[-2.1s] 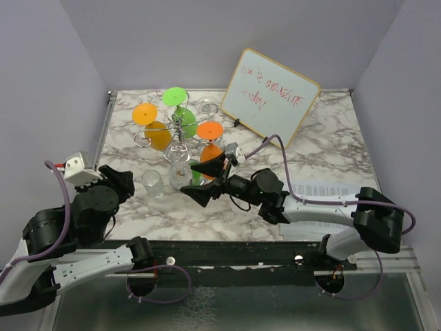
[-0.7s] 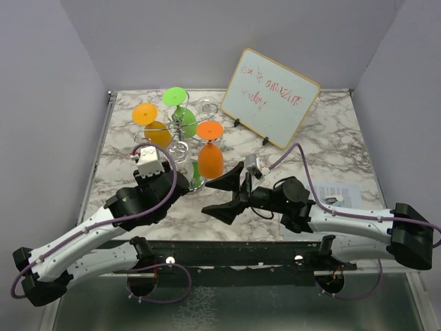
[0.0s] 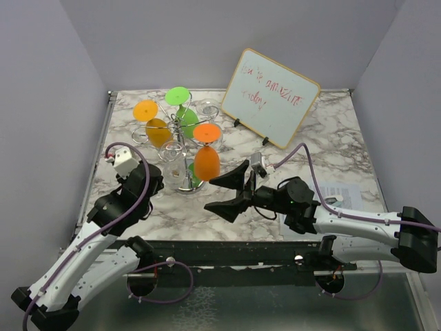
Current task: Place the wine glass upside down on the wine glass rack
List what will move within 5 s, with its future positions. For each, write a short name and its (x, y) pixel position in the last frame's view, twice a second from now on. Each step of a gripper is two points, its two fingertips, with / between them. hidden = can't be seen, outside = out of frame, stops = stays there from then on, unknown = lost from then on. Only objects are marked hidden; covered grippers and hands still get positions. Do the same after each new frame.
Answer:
clear ribbed wine glass: hidden (153, 186) (153, 186) (153, 186) (152, 186) (137, 171) (112, 132) (134, 102) (197, 81) (238, 105) (234, 114)
robot's left gripper: (145, 181)/(155, 175) (140, 182)/(154, 173) (139, 176)/(152, 167) (135, 182)/(143, 174) (143, 188)/(144, 187) (125, 173)/(125, 173) (81, 137)/(81, 136) (117, 89)/(117, 89) (179, 81)/(179, 81) (221, 101)/(221, 101) (219, 118)/(219, 118)
robot's right gripper: (205, 204)/(209, 181) (206, 204)/(210, 181) (207, 204)/(211, 181) (207, 205)/(211, 182) (209, 206)/(212, 183) (209, 206)/(213, 183) (208, 196)/(214, 177) (209, 175)/(216, 163) (227, 138)/(229, 136) (242, 115)/(241, 118) (256, 116)/(254, 119)

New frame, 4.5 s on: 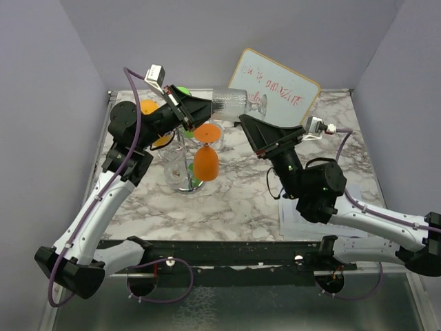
clear ribbed wine glass: (238, 105) (234, 114) (230, 124) (228, 133) (229, 144) (238, 159) (241, 171) (241, 174) (244, 176) (243, 175) (236, 173)
robot's left gripper: (221, 101)/(221, 101) (219, 118)/(219, 118) (217, 121)/(217, 121) (213, 133)/(212, 132) (210, 145)/(208, 141) (210, 146)/(207, 143) (205, 141)/(210, 155) (234, 160)/(235, 184) (244, 174)/(244, 195) stops
robot's right gripper: (243, 115)/(241, 118) (255, 116)/(254, 119) (249, 121)/(252, 121) (243, 125)/(250, 125) (243, 136)/(253, 136) (252, 150)/(261, 152) (253, 157)/(265, 157) (248, 159)/(261, 156) (247, 164)/(259, 159) (244, 166)/(257, 160) (241, 164)/(254, 158)

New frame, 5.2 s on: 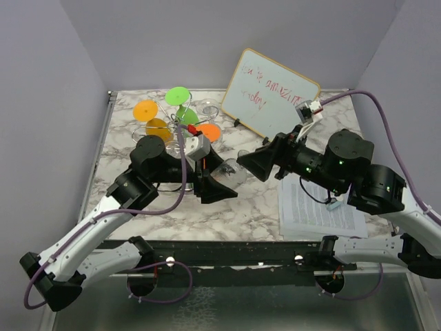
clear ribbed wine glass: (231, 172) (193, 146) (168, 134) (161, 142) (154, 150) (153, 152) (156, 151) (159, 152) stops
robot's left gripper: (237, 172)/(238, 193) (204, 142)/(217, 162) (145, 131)/(168, 138) (122, 154)/(146, 157) (136, 162)/(158, 166) (146, 159)/(167, 164) (148, 159)/(169, 163) (150, 158)/(171, 163) (154, 158)/(174, 163) (151, 153)/(172, 158) (148, 155)/(169, 159)
robot's right gripper: (239, 157)/(255, 149) (243, 143)/(258, 136) (232, 138)/(251, 131) (178, 123)/(196, 113) (169, 125)/(178, 118) (174, 120)/(174, 119) (179, 116)/(179, 115) (184, 113)/(184, 112) (185, 115)/(186, 115) stops

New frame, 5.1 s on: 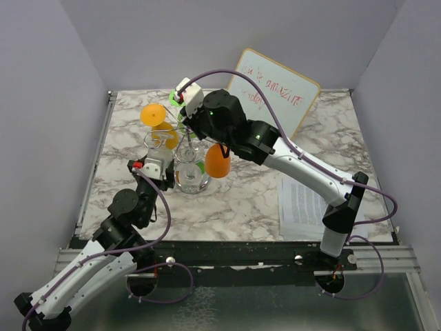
clear ribbed wine glass: (161, 153) (162, 154) (160, 152) (161, 151) (158, 147) (150, 147) (146, 152) (155, 155) (160, 157) stops
robot's left gripper: (151, 154)/(172, 159) (155, 153)/(176, 160) (151, 150)/(172, 155) (153, 150)/(174, 155) (149, 148)/(171, 149) (141, 147)/(163, 146) (139, 151)/(160, 151) (147, 152)/(169, 157) (155, 154)/(176, 160) (153, 158)/(176, 165) (150, 160)/(177, 170)

